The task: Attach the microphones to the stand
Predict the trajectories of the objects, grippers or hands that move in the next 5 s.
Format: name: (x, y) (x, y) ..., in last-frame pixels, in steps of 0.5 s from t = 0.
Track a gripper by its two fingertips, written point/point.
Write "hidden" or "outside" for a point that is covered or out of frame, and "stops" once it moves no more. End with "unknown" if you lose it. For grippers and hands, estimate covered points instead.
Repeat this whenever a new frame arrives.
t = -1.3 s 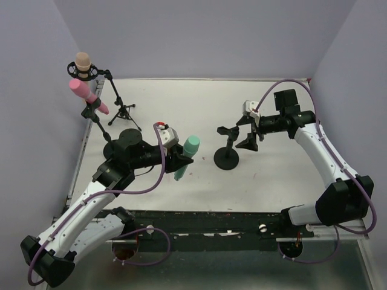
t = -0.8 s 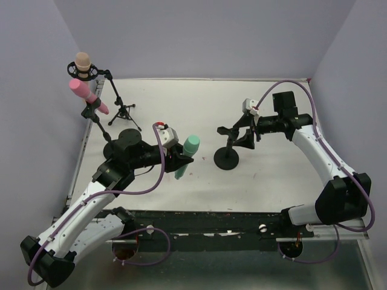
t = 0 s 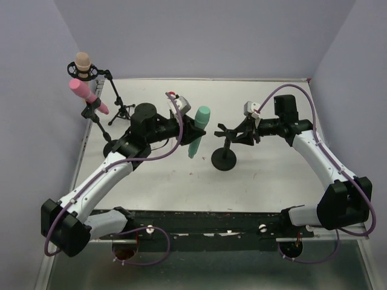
green microphone: (199, 131) (216, 118) (222, 117) (220, 119) (221, 121) (221, 124) (221, 125) (221, 125) (225, 117) (202, 106) (162, 102)
black round-base microphone stand: (224, 152) (224, 152) (224, 152) (224, 152) (224, 152) (225, 154) (226, 155) (226, 155) (229, 151) (216, 142) (185, 137)
robot's left gripper: (202, 125)/(206, 131) (218, 109)/(222, 115) (224, 112)/(228, 118) (224, 114)/(228, 120) (226, 115)/(230, 120) (224, 116)/(229, 121) (216, 116)/(228, 131) (178, 113)/(194, 127) (156, 137)/(174, 152) (149, 136)/(168, 150) (131, 139)/(154, 151)
robot's right gripper: (232, 140)/(232, 132) (232, 140)/(232, 132) (232, 141)/(232, 133) (231, 141)/(232, 133) (231, 141)/(232, 133) (231, 143)/(231, 133) (230, 152)/(230, 133) (228, 158)/(228, 141) (226, 144)/(227, 140) (224, 127)/(226, 123) (154, 123)/(155, 119)

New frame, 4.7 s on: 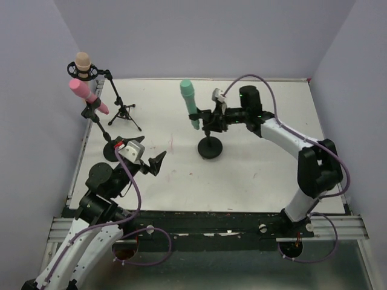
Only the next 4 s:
green microphone: (190, 103) (147, 101) (132, 102) (138, 105) (141, 106) stops
black round-base microphone stand: (209, 138) (173, 136) (159, 135) stops
robot's left gripper: (145, 137)/(166, 151) (129, 140)/(152, 150) (129, 140)/(152, 150) (129, 140)/(152, 150) (129, 140)/(152, 150) (139, 141)/(159, 152) (148, 131)/(166, 145) (145, 136)/(163, 152) (147, 141)/(164, 155)
robot's right gripper: (201, 128)/(202, 124) (149, 124)/(149, 120) (149, 128)/(149, 124) (151, 132)/(151, 125) (164, 136)/(165, 124) (213, 122)/(219, 106) (276, 110)/(300, 103) (279, 115)/(302, 113) (274, 117)/(296, 113)

